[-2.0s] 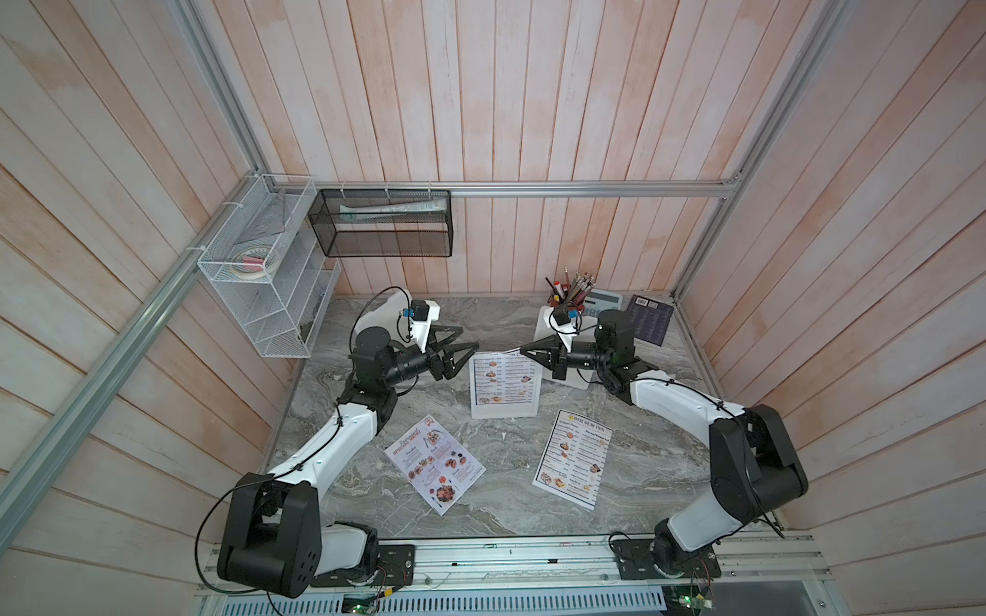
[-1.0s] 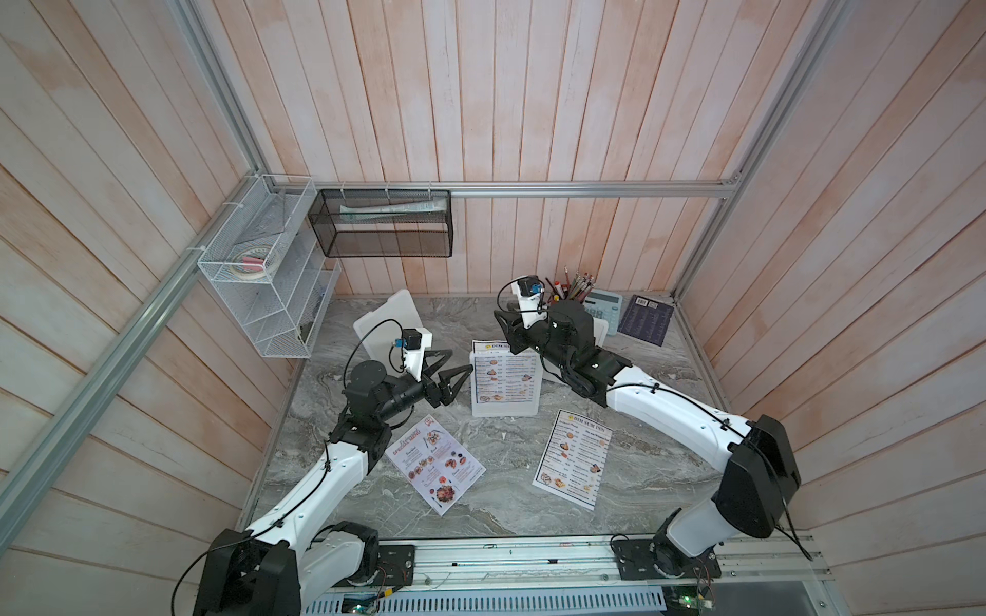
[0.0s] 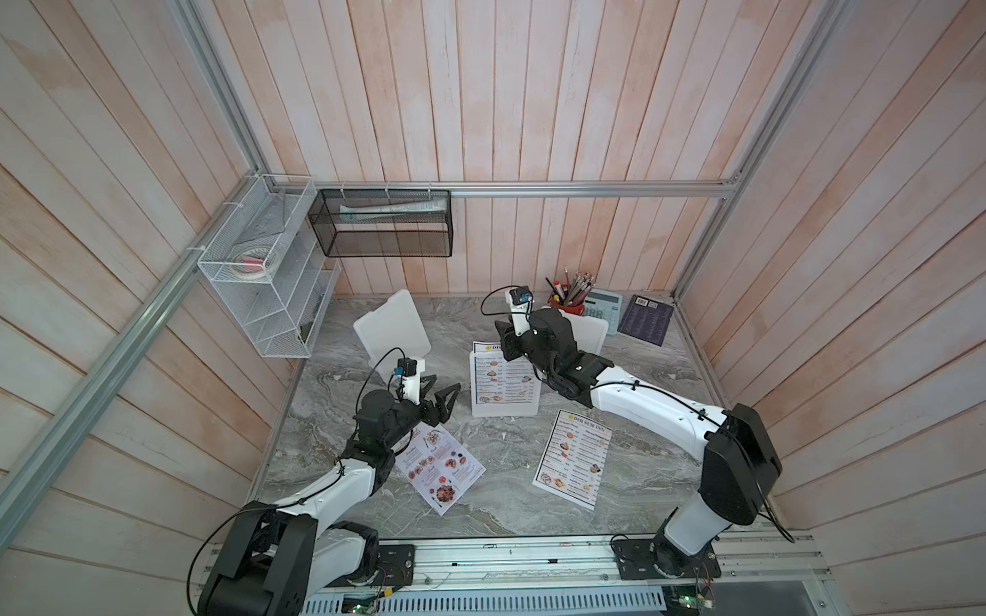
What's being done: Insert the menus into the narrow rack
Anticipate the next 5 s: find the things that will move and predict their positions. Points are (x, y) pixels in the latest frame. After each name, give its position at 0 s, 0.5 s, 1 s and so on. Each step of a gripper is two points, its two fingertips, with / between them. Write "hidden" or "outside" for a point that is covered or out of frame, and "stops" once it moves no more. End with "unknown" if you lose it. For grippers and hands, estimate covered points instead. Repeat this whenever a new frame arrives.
dim sum menu sheet: (504, 374) (505, 379) (506, 381) (507, 382) (507, 383) (507, 383) (507, 383) (507, 383) (504, 378) (495, 361) (490, 343)
white narrow menu holder: (505, 383) (505, 383) (505, 383) (505, 383) (505, 383) (505, 383) (505, 383) (505, 383) (504, 378) (495, 361) (490, 343)
robot's left gripper: (437, 377)/(459, 386) (438, 376)/(460, 386) (437, 377)/(459, 387) (438, 377)/(460, 388) (440, 377)/(461, 389) (442, 379)/(464, 391) (452, 388)/(472, 400) (459, 401)/(479, 409) (464, 381)/(483, 386) (451, 365)/(471, 366) (450, 345)/(470, 344)
robot's right gripper: (495, 323)/(508, 318) (498, 329)/(510, 324) (482, 325)/(495, 320) (478, 330)/(490, 325) (500, 324)/(514, 319) (496, 332)/(510, 328) (539, 366)/(561, 357) (535, 407)/(557, 396) (521, 398)/(540, 389) (506, 373)/(522, 369) (501, 360)/(517, 358)

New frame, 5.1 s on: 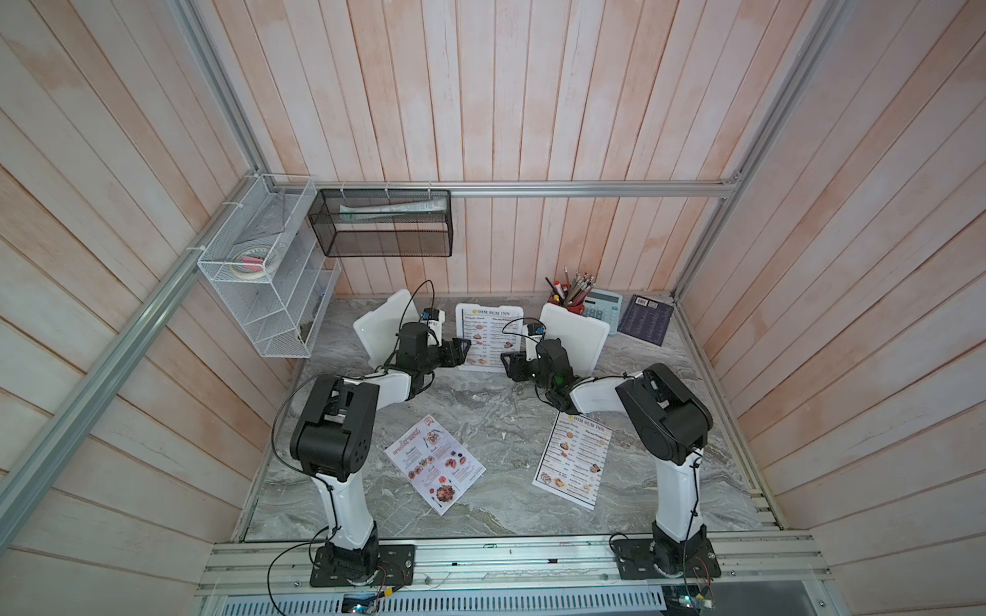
white narrow menu holder: (569, 345) (569, 345) (567, 346) (561, 346) (556, 344) (558, 348) (539, 368) (511, 387) (494, 398) (498, 396) (502, 394)
robot's left gripper: (451, 344)/(470, 343) (442, 350)/(466, 350) (442, 369)/(466, 376) (445, 372)/(468, 380) (445, 373)/(469, 380) (444, 371)/(468, 380) (443, 372)/(467, 381) (443, 381)/(466, 389) (443, 382)/(466, 389) (430, 380)/(456, 380) (423, 388)/(447, 385)
robot's right gripper: (501, 356)/(517, 354) (514, 349)/(533, 346) (576, 369)/(597, 371) (582, 356)/(598, 356) (576, 355)/(582, 354) (576, 346)/(578, 346) (566, 373)/(569, 371) (522, 404)/(524, 402) (516, 397)/(522, 390) (526, 389)/(533, 384) (551, 375)/(567, 370)

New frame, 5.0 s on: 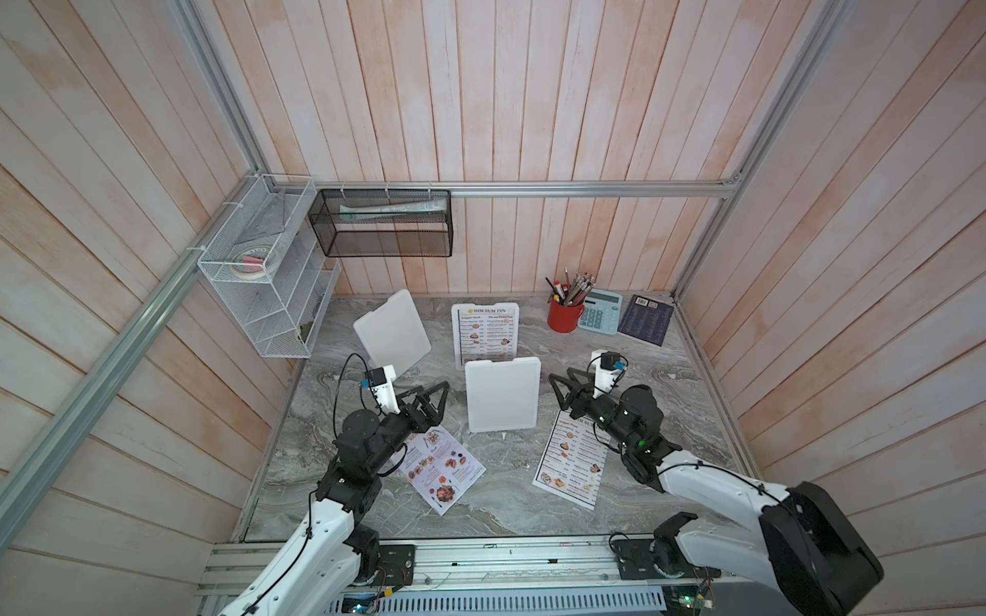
dim sum menu sheet: (573, 459) (573, 459) (573, 459) (573, 459) (570, 459) (567, 459) (568, 457) (573, 453) (565, 445) (558, 439) (551, 437)
robot's left gripper: (423, 388)/(447, 385) (467, 435)/(492, 434) (534, 433)/(560, 437) (548, 423)/(577, 426) (548, 428)/(577, 433) (549, 427)/(575, 432) (558, 431)/(567, 433) (563, 432)/(565, 433) (567, 423)/(567, 423) (555, 415)/(556, 415) (550, 413)/(551, 413)
robot's right gripper: (551, 375)/(567, 370) (604, 405)/(623, 421) (609, 430)/(627, 449) (595, 418)/(611, 432) (592, 422)/(608, 436) (587, 423)/(602, 435) (584, 424)/(598, 435) (582, 420)/(597, 431) (598, 398)/(614, 403) (582, 416)/(589, 408) (568, 419)/(569, 414)

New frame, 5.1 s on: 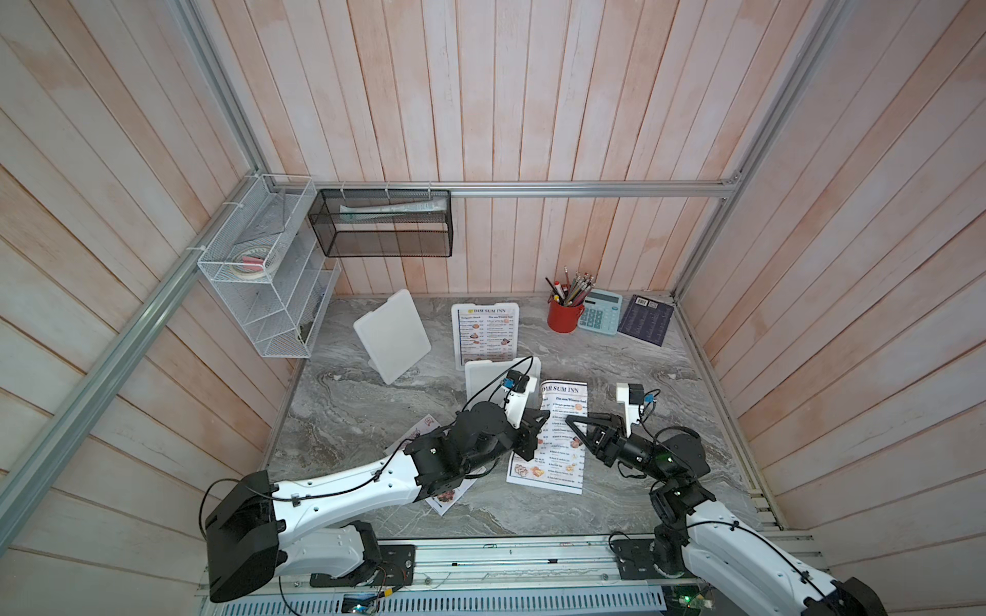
dim sum menu sheet: (550, 437) (552, 431) (549, 438) (548, 443) (547, 428) (542, 434) (535, 433) (531, 432) (528, 431) stops
robot's left gripper: (548, 414)/(549, 414) (538, 408)/(559, 420) (493, 415)/(526, 433) (508, 409)/(527, 433) (506, 413)/(520, 442) (506, 414)/(522, 441) (510, 411)/(524, 435) (511, 417)/(518, 426) (502, 410)/(510, 418) (505, 409)/(510, 415) (503, 410)/(503, 410)
robot's right gripper: (568, 417)/(568, 414) (568, 409)/(568, 409) (568, 411)/(568, 411) (552, 430)/(552, 430) (560, 414)/(560, 413) (549, 421)/(549, 421) (541, 422)/(541, 422) (543, 410)/(543, 409) stops

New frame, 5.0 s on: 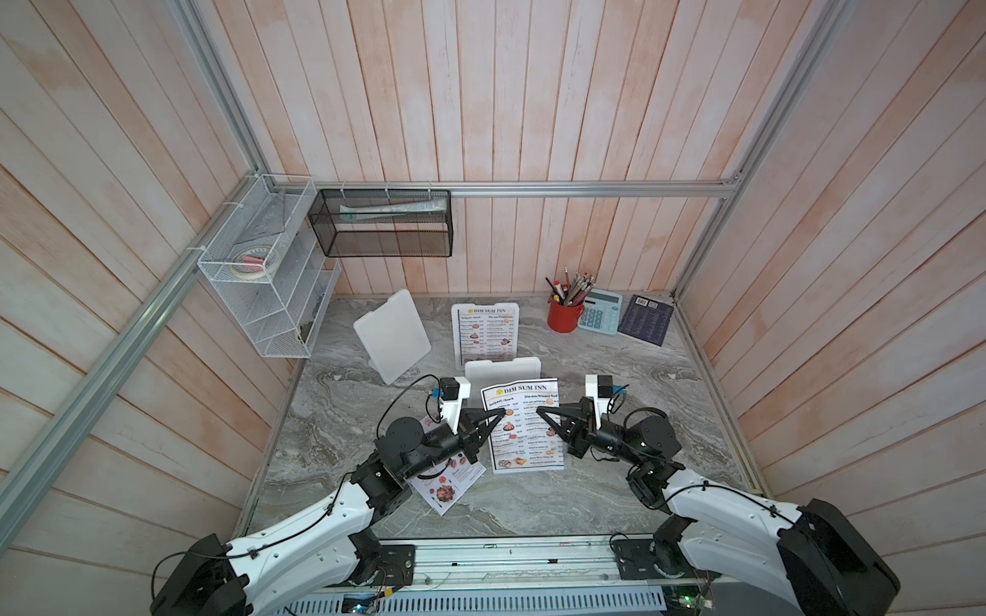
dim sum menu sheet: (524, 427) (525, 423) (527, 427) (531, 418) (536, 408) (540, 393) (542, 384) (541, 376) (535, 347) (519, 322) (512, 306)
robot's left gripper: (503, 410)/(503, 410) (508, 405)/(508, 405) (515, 414)/(515, 414) (512, 411)/(514, 416) (506, 414)/(511, 423) (503, 414)/(507, 421) (502, 414)/(502, 414) (506, 405)/(506, 405) (498, 377)/(498, 377) (481, 355)/(488, 361) (472, 338)/(479, 343)
robot's right gripper: (539, 408)/(539, 407) (542, 414)/(543, 410) (542, 426)/(543, 417) (539, 424)/(539, 424) (549, 412)/(549, 411) (552, 398)/(552, 398) (551, 388)/(551, 388) (562, 373)/(562, 370) (552, 345)/(552, 344) (536, 314)/(536, 313) (528, 301)/(528, 301)

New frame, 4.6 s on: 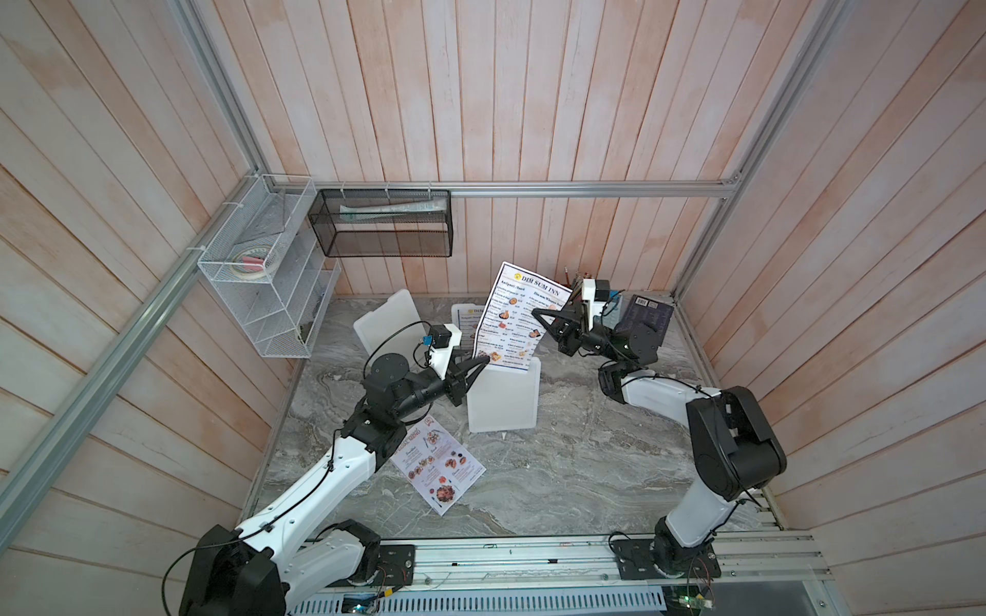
dim sum menu sheet: (516, 317) (511, 305) (508, 310) (508, 311) (508, 314) (508, 319) (510, 324) (511, 326) (513, 325) (510, 330) (507, 336)
robot's left gripper: (482, 352)/(489, 359) (472, 338)/(478, 342) (472, 335)/(476, 339) (471, 335)/(475, 338) (471, 335)/(476, 339) (472, 336)/(476, 339) (472, 336)/(476, 340) (472, 337)/(477, 340) (472, 336)/(477, 340) (452, 348)/(474, 360) (427, 387)/(457, 397)
robot's right gripper: (533, 311)/(533, 311) (527, 300)/(527, 300) (521, 303)/(521, 302) (521, 305)/(521, 305) (521, 308)/(521, 308) (521, 314)/(521, 314) (522, 319)/(522, 318) (524, 322)/(524, 322) (528, 317)/(528, 317) (521, 324)/(521, 324) (519, 332)/(519, 332)

